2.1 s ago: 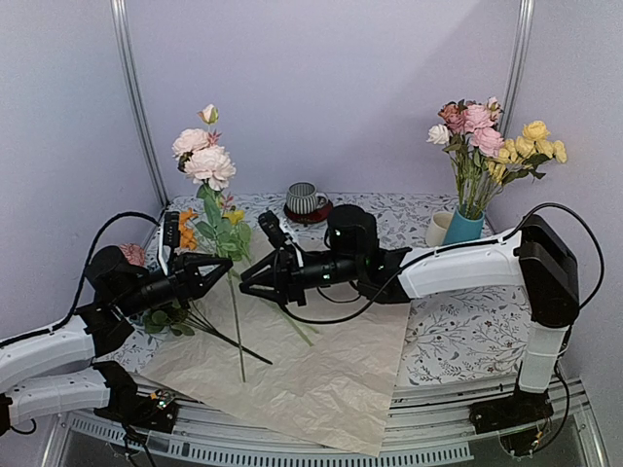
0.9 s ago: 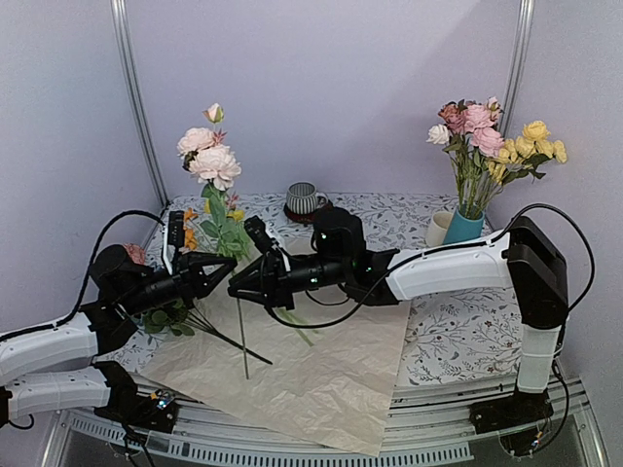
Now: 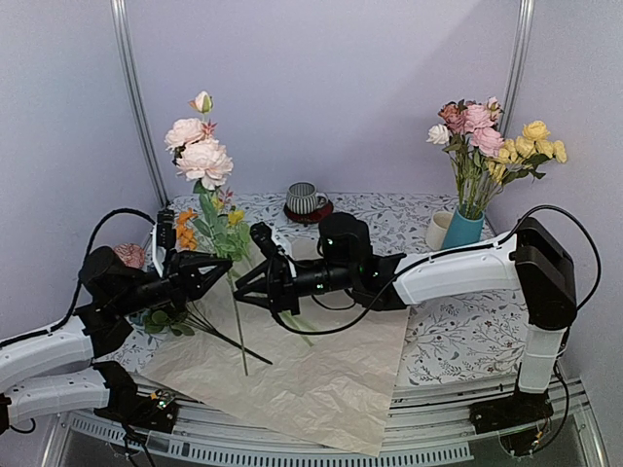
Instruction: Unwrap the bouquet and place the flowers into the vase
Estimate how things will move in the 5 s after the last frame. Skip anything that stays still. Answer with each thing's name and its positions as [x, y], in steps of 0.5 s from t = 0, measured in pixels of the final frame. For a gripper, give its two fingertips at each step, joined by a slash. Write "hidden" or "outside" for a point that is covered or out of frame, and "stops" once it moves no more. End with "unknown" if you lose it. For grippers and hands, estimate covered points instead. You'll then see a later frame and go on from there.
pale pink peony stem: [212, 201] [221, 204] [221, 201] [306, 162] [392, 121] [461, 99] [514, 69] [515, 69] [501, 95] [485, 131] [476, 151]
robot's left gripper: [230, 260]/[230, 261] [236, 264]/[236, 265] [239, 259]/[240, 277] [235, 251]/[241, 278] [239, 254]/[245, 280] [239, 256]/[245, 282] [242, 257]/[247, 284] [240, 257]/[245, 285] [236, 257]/[241, 285] [239, 259]/[245, 286] [244, 259]/[252, 283]
robot's right gripper: [236, 297]/[237, 288] [235, 292]/[235, 289] [237, 284]/[238, 283] [312, 237]/[312, 236] [389, 198]/[390, 198] [447, 167]/[448, 166] [491, 133]/[491, 133] [506, 113]/[507, 113] [492, 144]/[493, 144] [469, 174]/[482, 175] [465, 165]/[500, 170]

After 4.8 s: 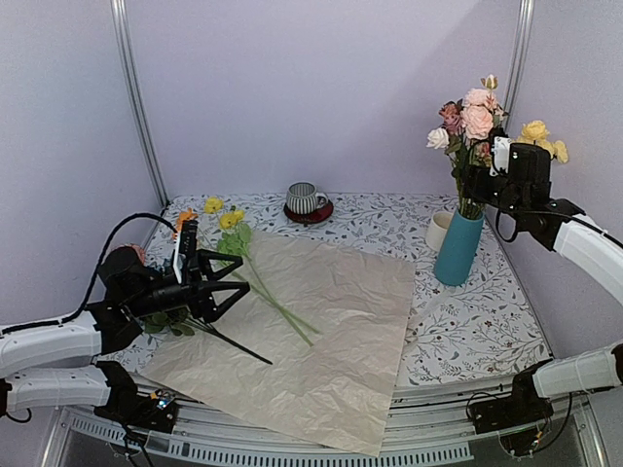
robot's left gripper: [241, 260]/[248, 286] [245, 260]/[254, 282] [245, 261]/[256, 280] [231, 263]/[256, 266] [224, 275]/[250, 268] [229, 282]/[251, 275] [240, 292]/[260, 282] [240, 296]/[254, 285] [231, 293]/[243, 281] [236, 290]/[246, 278] [229, 284]/[238, 271]
robot's right gripper: [462, 172]/[491, 175] [482, 140]/[518, 150] [413, 149]/[442, 138] [326, 215]/[359, 197] [322, 224]/[355, 207] [340, 265]/[370, 247] [339, 256]/[369, 239] stops

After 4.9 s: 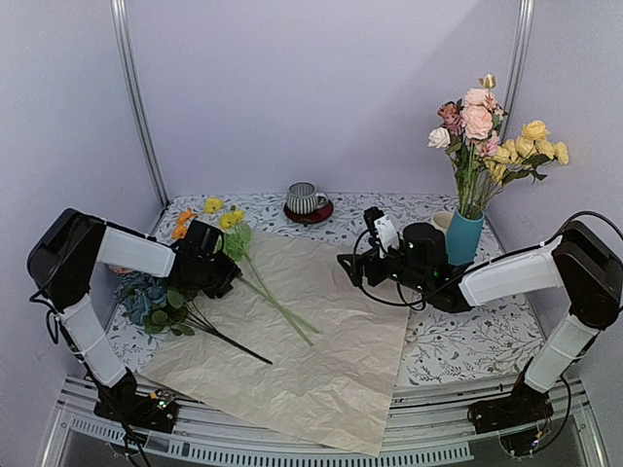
orange poppy stem: [230, 268] [230, 267] [231, 266] [232, 266] [232, 266] [232, 266] [232, 266] [225, 264] [214, 259] [207, 245] [206, 240]
robot's left gripper: [230, 285]/[239, 273] [230, 281]/[238, 270] [235, 274]/[236, 272] [220, 268]/[222, 265] [219, 269]/[232, 254] [213, 271]/[230, 256] [217, 264]/[231, 253] [221, 264]/[226, 260] [198, 245]/[202, 241] [202, 241]/[206, 238] [209, 241]/[215, 239]
robot's right gripper: [339, 257]/[370, 241] [339, 258]/[369, 242] [339, 258]/[369, 242] [337, 258]/[367, 241] [335, 260]/[366, 243] [335, 260]/[365, 243] [335, 261]/[365, 244] [334, 262]/[364, 243] [332, 261]/[362, 243] [331, 264]/[361, 245] [324, 270]/[353, 248]

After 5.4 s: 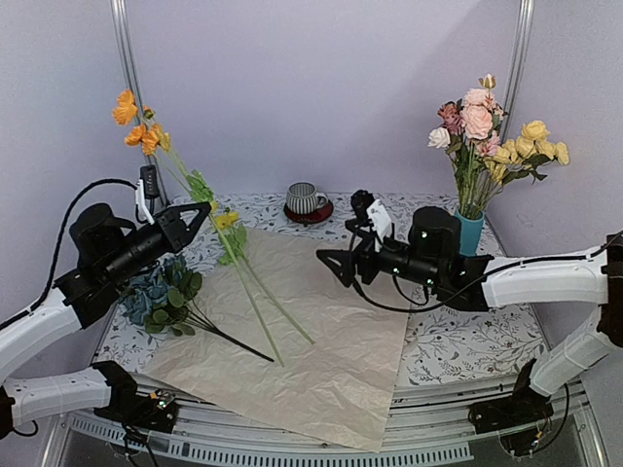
orange poppy stem: [202, 204] [220, 212] [232, 215] [237, 216] [238, 216] [261, 194] [284, 171] [327, 143] [409, 106] [490, 69] [540, 49]
robot's left gripper: [206, 207]/[210, 206] [230, 219]/[231, 220] [246, 232]/[247, 235] [253, 236]/[253, 239] [254, 236]/[254, 241] [252, 228]/[256, 244] [251, 229]/[258, 247] stops
robot's right gripper: [318, 255]/[345, 227] [287, 257]/[297, 231] [275, 277]/[279, 255] [261, 300]/[265, 283] [259, 296]/[261, 288] [264, 283]/[265, 281] [284, 259]/[285, 257] [322, 226]/[323, 225] [396, 185]/[399, 184] [493, 126]/[496, 126] [520, 104]/[522, 105]

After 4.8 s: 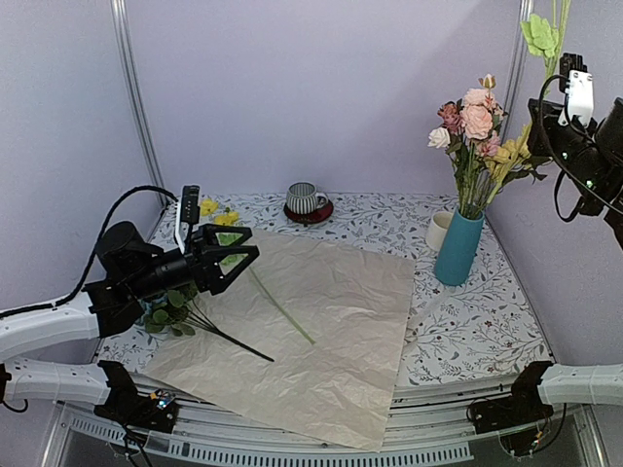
orange poppy stem: [545, 44] [525, 64] [505, 97] [496, 131] [498, 139] stops
yellow poppy stem: [243, 258] [243, 258] [243, 258] [243, 258] [243, 258] [243, 258] [243, 258] [243, 258] [243, 258] [244, 256] [250, 238]
robot's left gripper: [250, 231]/[257, 250] [245, 230]/[251, 250] [244, 230]/[251, 251] [245, 232]/[252, 252] [246, 234]/[253, 254] [246, 236]/[254, 255] [252, 241]/[265, 256] [257, 256]/[284, 256] [253, 272]/[274, 265] [248, 286]/[263, 278] [257, 278]/[258, 276]
robot's right gripper: [527, 103]/[530, 103] [507, 117]/[510, 117] [496, 154]/[498, 154] [471, 189]/[491, 193] [475, 169]/[510, 178] [478, 159]/[508, 166] [467, 176]/[476, 155] [382, 221]/[396, 205] [358, 241]/[377, 229] [355, 255]/[375, 240] [354, 256]/[374, 240]

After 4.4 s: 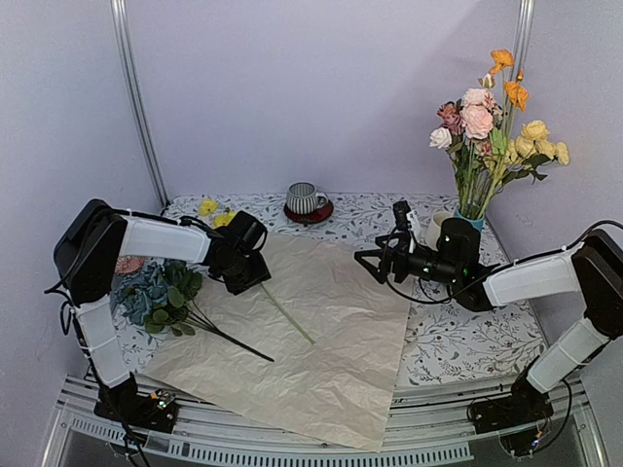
yellow poppy stem: [243, 258] [249, 241] [255, 223] [282, 205] [315, 188] [320, 184] [321, 188] [370, 161] [460, 140] [517, 130] [527, 129]
robot's left gripper: [247, 285]/[265, 276] [255, 278]/[261, 274] [249, 253]/[250, 252] [277, 249]/[278, 249] [304, 254]/[305, 254] [306, 253]/[307, 253] [307, 254]/[309, 256] [296, 243]/[310, 267] [285, 240]/[302, 263] [282, 242]/[298, 265] [276, 242]/[292, 266]
robot's right gripper: [356, 256]/[375, 242] [354, 256]/[374, 240] [353, 258]/[373, 241] [319, 251]/[336, 234] [307, 234]/[318, 226] [308, 219]/[314, 215] [308, 221]/[310, 219] [354, 204]/[356, 204] [440, 181]/[442, 181] [498, 170]/[500, 170] [510, 167]/[512, 168]

